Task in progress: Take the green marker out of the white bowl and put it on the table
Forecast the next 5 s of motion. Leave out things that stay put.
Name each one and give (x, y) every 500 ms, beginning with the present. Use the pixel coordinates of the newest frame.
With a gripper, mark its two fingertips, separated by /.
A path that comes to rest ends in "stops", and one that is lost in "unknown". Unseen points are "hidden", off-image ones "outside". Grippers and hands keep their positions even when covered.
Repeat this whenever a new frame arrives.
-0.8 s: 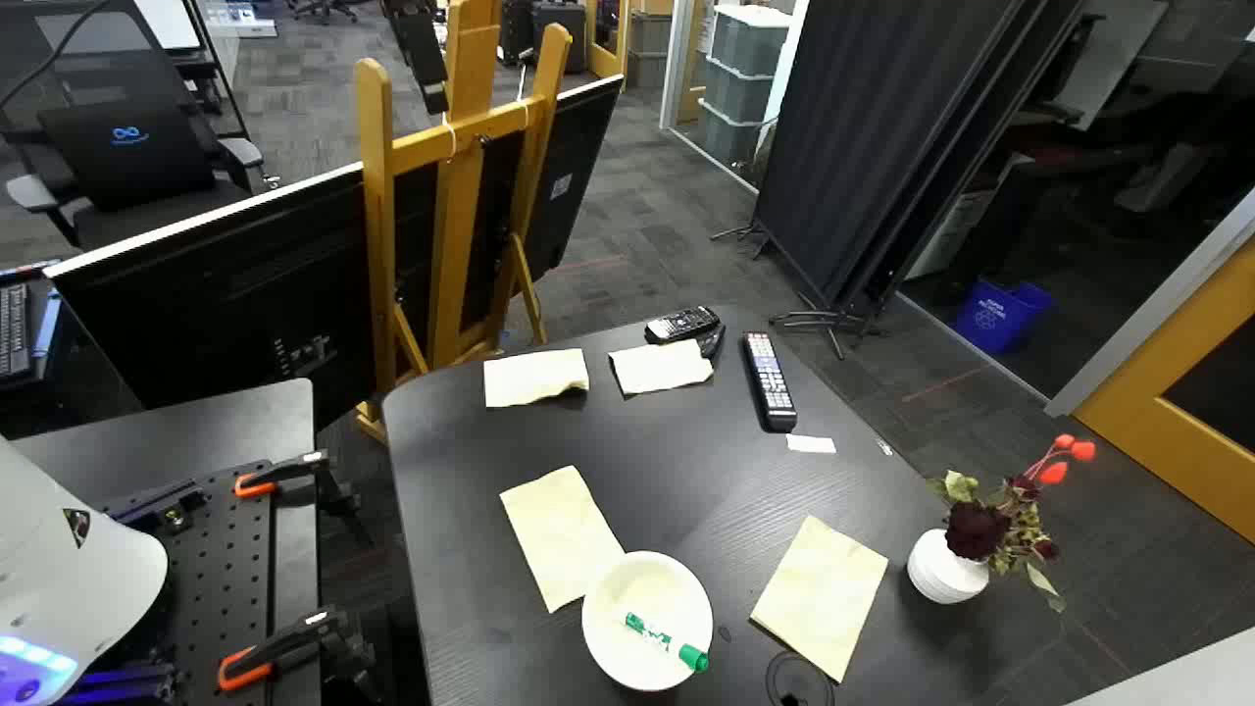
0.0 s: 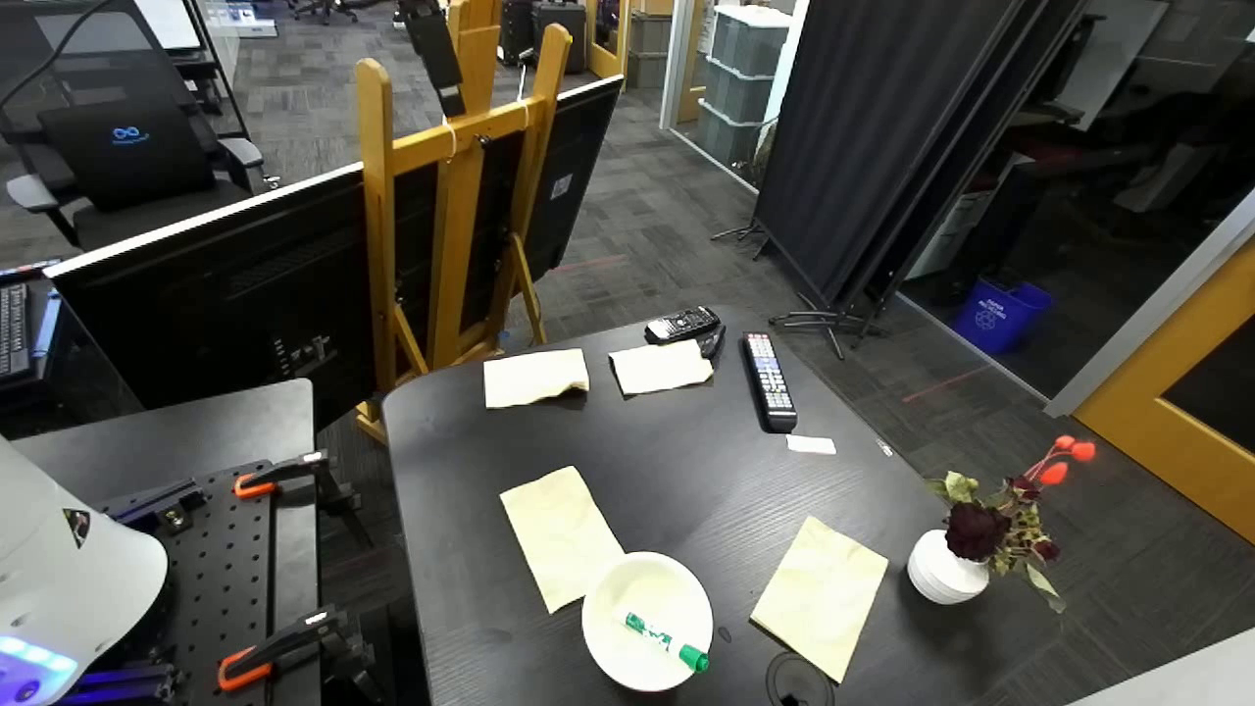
gripper: (459, 110)/(437, 64) (522, 158)/(517, 103) (544, 275)/(567, 211) (536, 429)/(590, 350) (608, 493)/(655, 409) (648, 560)/(694, 476) (639, 612)/(687, 530) (631, 642)/(678, 562) (625, 647)/(672, 573) (638, 634)/(668, 586) (645, 644)/(676, 593)

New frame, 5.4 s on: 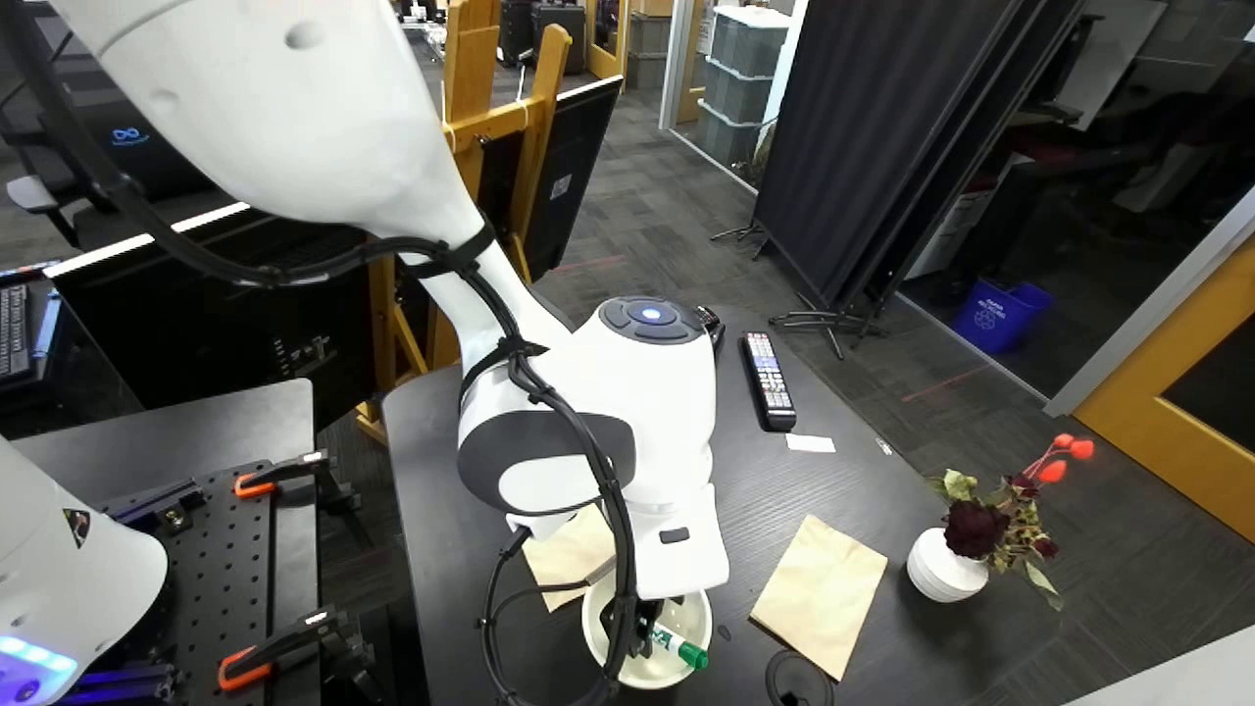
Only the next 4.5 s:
green marker: (661, 635) (661, 635) (686, 590) (712, 541) (678, 418) (665, 418) (671, 439) (692, 451) (694, 465) (694, 465)
gripper: (645, 649)/(675, 600) (650, 650)/(671, 614) (667, 641)/(676, 626) (712, 577)/(718, 561) (677, 430)/(681, 417) (648, 425)/(652, 414) (670, 449)/(673, 438) (692, 453)/(695, 443) (693, 459)/(701, 425) (691, 459)/(702, 413)

